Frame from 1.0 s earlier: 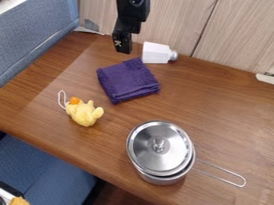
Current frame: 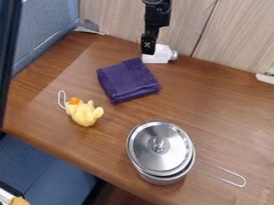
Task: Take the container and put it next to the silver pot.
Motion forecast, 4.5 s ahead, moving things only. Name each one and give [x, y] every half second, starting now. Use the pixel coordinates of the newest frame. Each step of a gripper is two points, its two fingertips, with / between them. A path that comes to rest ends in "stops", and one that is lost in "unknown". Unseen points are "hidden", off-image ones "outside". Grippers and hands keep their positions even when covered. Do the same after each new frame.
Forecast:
white salt shaker with silver cap: [159, 54] [159, 54] [159, 54] [163, 45] [166, 36] [153, 43] [137, 85] [138, 100] [138, 112] [138, 111]
black robot gripper: [148, 54]/[152, 44] [153, 58]/[157, 47] [155, 65]/[158, 52] [158, 57]/[161, 44] [161, 48]/[165, 36] [147, 57]/[152, 45] [128, 100]/[136, 84] [129, 114]/[137, 99] [131, 125]/[139, 109] [134, 124]/[143, 107]

